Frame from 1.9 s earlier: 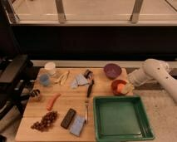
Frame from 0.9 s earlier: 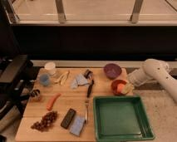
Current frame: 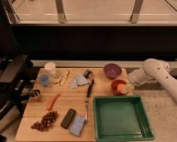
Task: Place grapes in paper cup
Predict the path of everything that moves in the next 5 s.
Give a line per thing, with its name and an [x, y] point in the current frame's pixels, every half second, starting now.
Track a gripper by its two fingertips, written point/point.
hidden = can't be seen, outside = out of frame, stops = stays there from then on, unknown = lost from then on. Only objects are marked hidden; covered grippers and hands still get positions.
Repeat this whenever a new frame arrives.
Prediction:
robot's right gripper: [123, 92]/[126, 78] [123, 91]/[124, 76] [110, 91]/[107, 76] [102, 94]/[96, 79] [99, 97]/[93, 81] [83, 104]/[75, 88] [71, 112]/[61, 96] [71, 112]/[61, 97] [60, 118]/[51, 103] [55, 123]/[45, 109] [51, 126]/[43, 113]

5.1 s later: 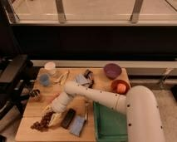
bunch of dark red grapes: [45, 122] [43, 123] [57, 113] [66, 102] [72, 93] [77, 84] [76, 71] [72, 64] [71, 62] [64, 56] [57, 53]
robot's right gripper: [50, 125]/[43, 115] [48, 122]/[45, 117] [60, 112]/[57, 107] [75, 94]/[73, 89] [78, 86]/[76, 80] [79, 84]/[78, 79] [79, 70]/[77, 65] [74, 64]/[72, 59] [74, 64]/[72, 59] [66, 55]/[63, 51] [61, 53]/[57, 49]

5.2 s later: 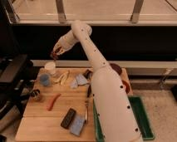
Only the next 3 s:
bunch of dark red grapes: [56, 54] [53, 56] [50, 56] [47, 57] [47, 60] [47, 63] [48, 64]
robot's right gripper: [59, 54]/[55, 50] [55, 56]/[52, 52] [55, 56]/[51, 52] [49, 56]/[45, 53] [50, 59]/[45, 56] [52, 64]/[44, 58] [54, 66]/[43, 58]

